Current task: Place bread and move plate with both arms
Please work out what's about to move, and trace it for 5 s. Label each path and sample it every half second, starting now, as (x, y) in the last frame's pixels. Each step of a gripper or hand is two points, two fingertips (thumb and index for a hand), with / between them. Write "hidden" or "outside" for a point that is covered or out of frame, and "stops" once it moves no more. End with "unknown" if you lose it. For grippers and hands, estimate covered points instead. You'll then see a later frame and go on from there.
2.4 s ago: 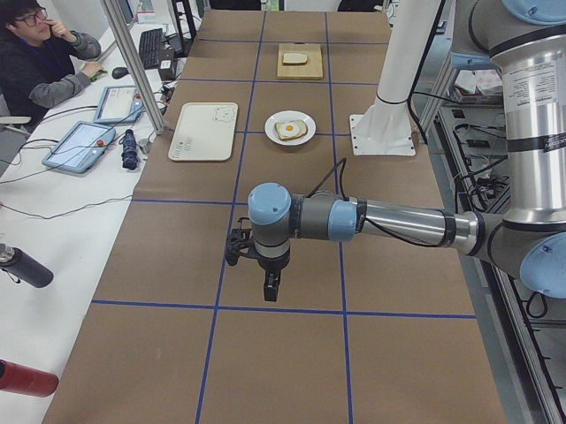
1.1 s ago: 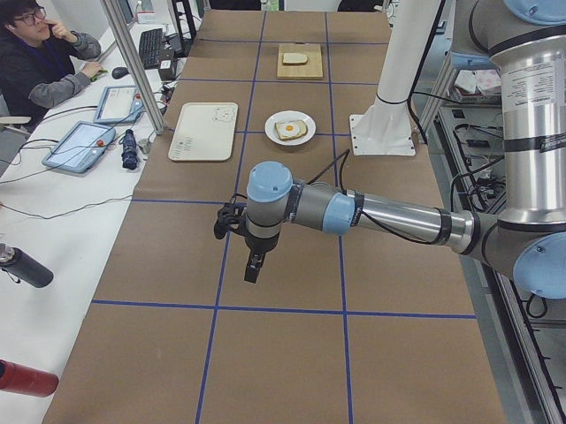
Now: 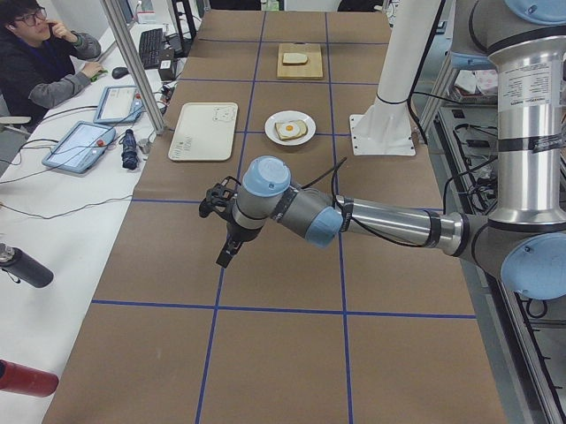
plain bread slice: (294, 58) (294, 58) (294, 58) (294, 58) (294, 58) (294, 58) (294, 58) (293, 57) (289, 55) (280, 55) (272, 55)
robot's right gripper: (281, 1)/outside (283, 19)/(284, 15) (285, 44)/(287, 40) (290, 53)/(291, 50) (292, 57)/(292, 54) (292, 58)/(293, 55) (292, 57)/(292, 56) (290, 50)/(290, 49) (286, 44)/(286, 44) (283, 44)/(283, 44) (270, 42)/(270, 42)

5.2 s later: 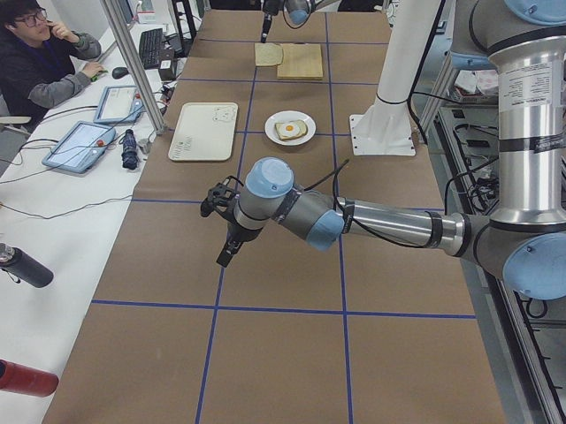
plain bread slice: (269, 55) (271, 78) (279, 94) (287, 109) (294, 122) stops
hand on the left: (52, 32)/(47, 23) (58, 49)/(54, 46) (61, 56)/(55, 57) (64, 62)/(56, 67) (67, 67)/(56, 76) (65, 67)/(55, 76) (67, 68)/(57, 76) stops
robot's left gripper: (223, 262)/(240, 236) (223, 260)/(240, 235) (223, 261)/(240, 236) (223, 262)/(240, 236) (224, 260)/(240, 235) (224, 260)/(241, 234) (224, 259)/(241, 234) (219, 237)/(235, 211) (221, 184)/(234, 159) (246, 156)/(252, 133) (272, 148)/(275, 126)
robot's right gripper: (265, 43)/(265, 43) (265, 64)/(265, 65) (288, 99)/(288, 99) (297, 110)/(296, 110) (288, 110)/(287, 110) (285, 116)/(285, 116) (282, 111)/(278, 109) (252, 79)/(251, 75) (237, 47)/(238, 39) (252, 23)/(253, 16) (276, 13)/(276, 5)

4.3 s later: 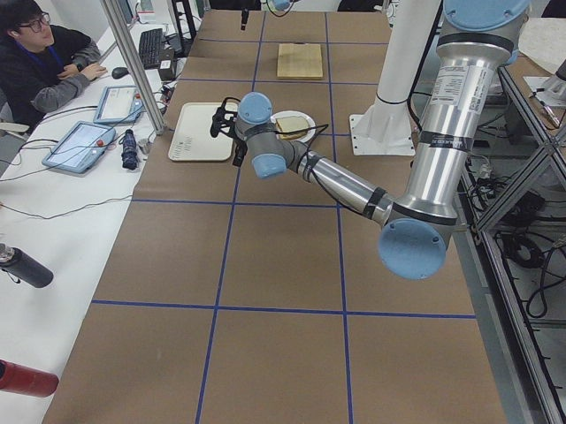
robot's left gripper: (237, 161)/(245, 138) (264, 149)/(268, 127) (290, 149)/(291, 128) (304, 149)/(304, 130) (303, 142)/(304, 126) (302, 142)/(302, 127) (300, 144)/(300, 129) (296, 143)/(296, 129) (296, 145)/(296, 133) stops
robot's right gripper: (245, 30)/(246, 22) (270, 15)/(270, 7) (282, 7)/outside (286, 3)/outside stops

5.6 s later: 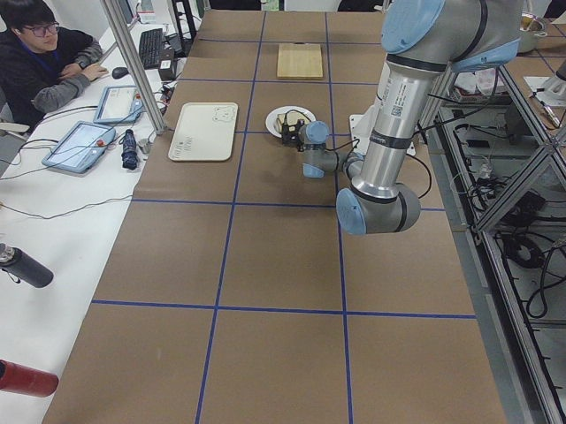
plain bread slice: (292, 119) (287, 116) (282, 114) (265, 112) (235, 112) (214, 115) (203, 120) stops
white round plate: (291, 122) (286, 119) (280, 117) (263, 116) (233, 116) (212, 119) (201, 125) stops
bread slice with fried egg: (291, 124) (286, 121) (281, 118) (264, 117) (234, 117) (213, 120) (202, 126) stops
robot's left gripper: (296, 139)/(296, 134) (297, 133)/(297, 132) (293, 128)/(292, 127) (274, 123)/(274, 122) (247, 124)/(246, 123) (226, 127)/(225, 126) (218, 130)/(217, 129) (233, 135)/(224, 118) (257, 131)/(251, 111) (264, 128)/(268, 110) (254, 141)/(264, 131)

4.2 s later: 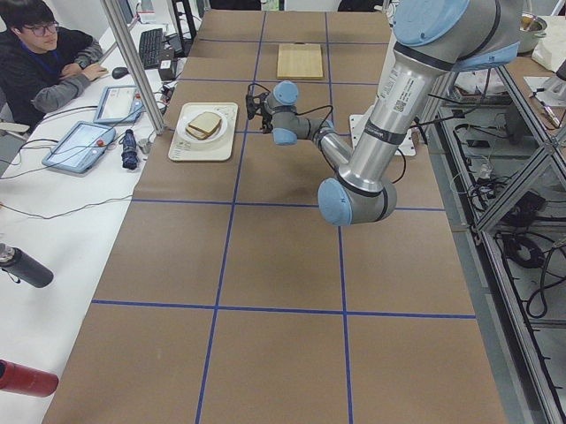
robot's left gripper: (261, 129)/(260, 108) (261, 133)/(267, 118) (247, 145)/(260, 138) (225, 171)/(241, 163) (231, 232)/(243, 211) (255, 273)/(264, 246) (270, 289)/(275, 259) (285, 296)/(288, 265) stops

